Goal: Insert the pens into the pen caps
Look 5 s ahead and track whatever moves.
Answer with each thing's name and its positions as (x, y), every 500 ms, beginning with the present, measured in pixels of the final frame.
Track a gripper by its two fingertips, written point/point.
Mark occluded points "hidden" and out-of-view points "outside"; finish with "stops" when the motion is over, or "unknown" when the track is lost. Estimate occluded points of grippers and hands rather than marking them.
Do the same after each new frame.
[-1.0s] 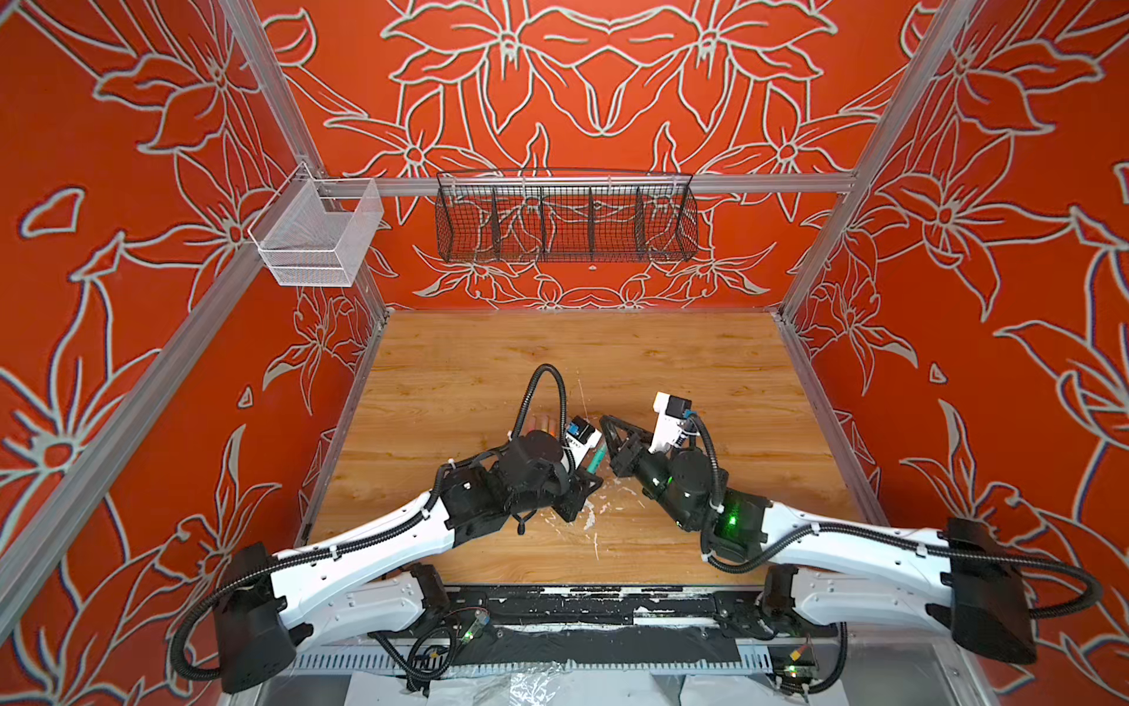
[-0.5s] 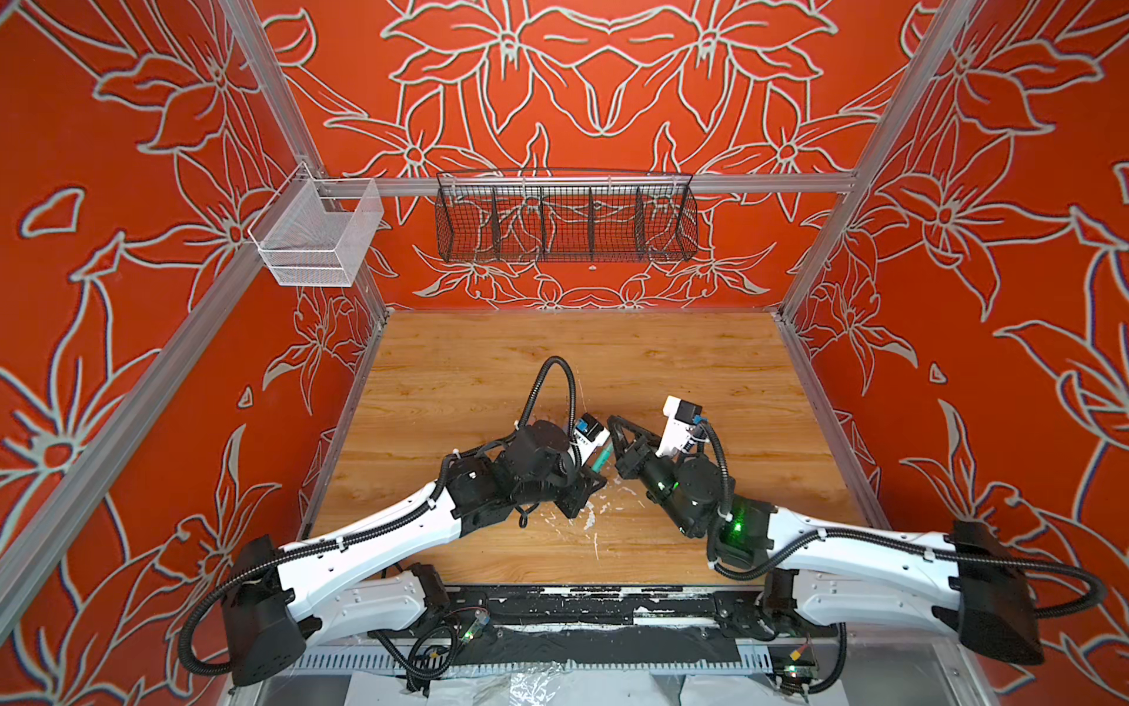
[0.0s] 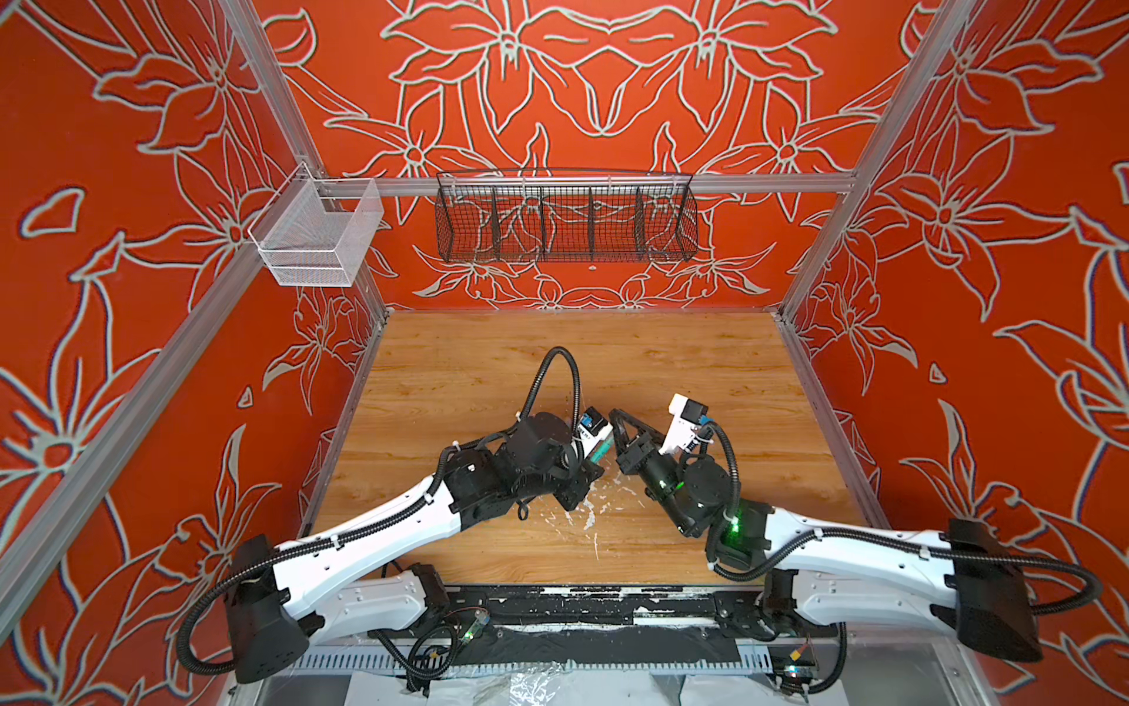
green pen: (600, 452) (598, 447) (506, 425) hidden hidden hidden (516, 454) stops
left gripper: (591, 455)/(598, 462) (589, 450)/(596, 457) (501, 434)/(513, 436) (507, 446)/(519, 448) (514, 458)/(525, 460) (514, 461)/(526, 462) (488, 445)/(519, 446) (418, 427)/(483, 423) (425, 432)/(482, 426) (424, 422)/(475, 414) (422, 419)/(472, 410)
right gripper: (614, 413)/(617, 431) (614, 411)/(616, 429) (649, 436)/(654, 475) (660, 442)/(665, 480) (672, 447)/(675, 486) (678, 445)/(682, 484) (685, 407)/(699, 438) (684, 412)/(740, 407) (697, 415)/(753, 410) (708, 413)/(762, 413) (713, 413)/(766, 415)

